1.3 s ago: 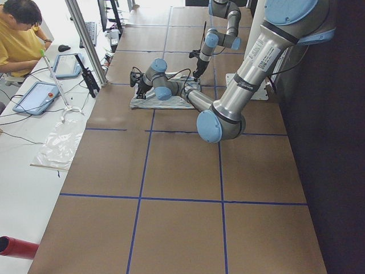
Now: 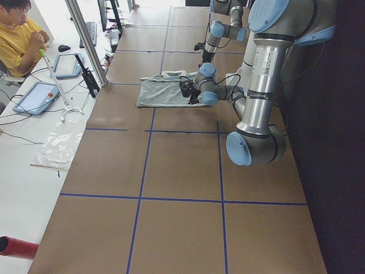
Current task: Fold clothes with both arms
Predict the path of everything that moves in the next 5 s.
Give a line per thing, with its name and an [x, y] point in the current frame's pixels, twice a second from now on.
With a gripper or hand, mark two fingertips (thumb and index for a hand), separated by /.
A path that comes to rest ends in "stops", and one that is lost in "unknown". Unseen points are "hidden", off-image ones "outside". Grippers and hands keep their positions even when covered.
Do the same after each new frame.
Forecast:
striped shirt: [173, 90] [173, 90] [173, 90] [173, 90] [176, 89] [175, 88] [171, 88] [168, 88] stops
reacher stick with green handle: [58, 86] [58, 88] [57, 90] [57, 93] [57, 99] [57, 103] stops
human hand on the left: [42, 38]/[44, 41] [42, 46]/[45, 50] [41, 55]/[46, 59] [41, 61]/[46, 65] [41, 55]/[45, 56] [49, 50]/[52, 49] [62, 45]/[66, 46] [65, 45]/[70, 47] [66, 45]/[71, 48] stops
human hand on the right: [43, 38]/[46, 42] [47, 38]/[50, 41] [51, 38]/[55, 41] [55, 39]/[59, 41] [55, 39]/[59, 41] [57, 39]/[61, 41] [61, 39]/[67, 41] [67, 42]/[74, 46] stops
robot's left gripper: [189, 104]/[187, 98] [203, 105]/[200, 99] [207, 106]/[204, 101] [208, 107]/[206, 103] [208, 102]/[208, 101] [207, 83]/[207, 83] [177, 84]/[177, 84] [156, 95]/[156, 95] [138, 102]/[137, 98] [132, 112]/[132, 108] [114, 142]/[117, 137]
robot's right gripper: [202, 76]/[202, 75] [202, 76]/[203, 75] [202, 75]/[202, 75] [202, 76]/[203, 75] [203, 75]/[203, 75] [205, 64]/[206, 63] [179, 62]/[179, 62] [157, 73]/[158, 73] [142, 70]/[150, 68] [143, 57]/[149, 54] [146, 31]/[150, 27]

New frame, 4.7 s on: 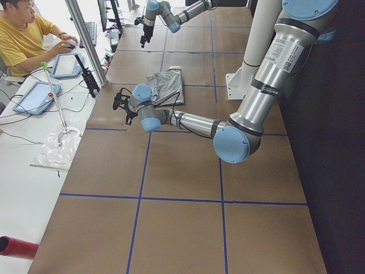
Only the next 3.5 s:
human hand on the right: [69, 41]/[77, 43] [68, 41]/[75, 44] [68, 41]/[74, 44] [67, 41]/[72, 44] [65, 42]/[71, 44] stops
robot's left gripper: [126, 123]/[128, 119] [105, 152]/[109, 147] [101, 173]/[105, 167] [124, 193]/[132, 175] [140, 195]/[148, 176] [138, 187]/[148, 169] [133, 175]/[142, 158] [133, 172]/[142, 156]
robot's right gripper: [144, 49]/[149, 44] [148, 20]/[150, 16] [157, 9]/[156, 5] [161, 14]/[161, 10] [164, 18]/[163, 13] [165, 19]/[164, 15] stops

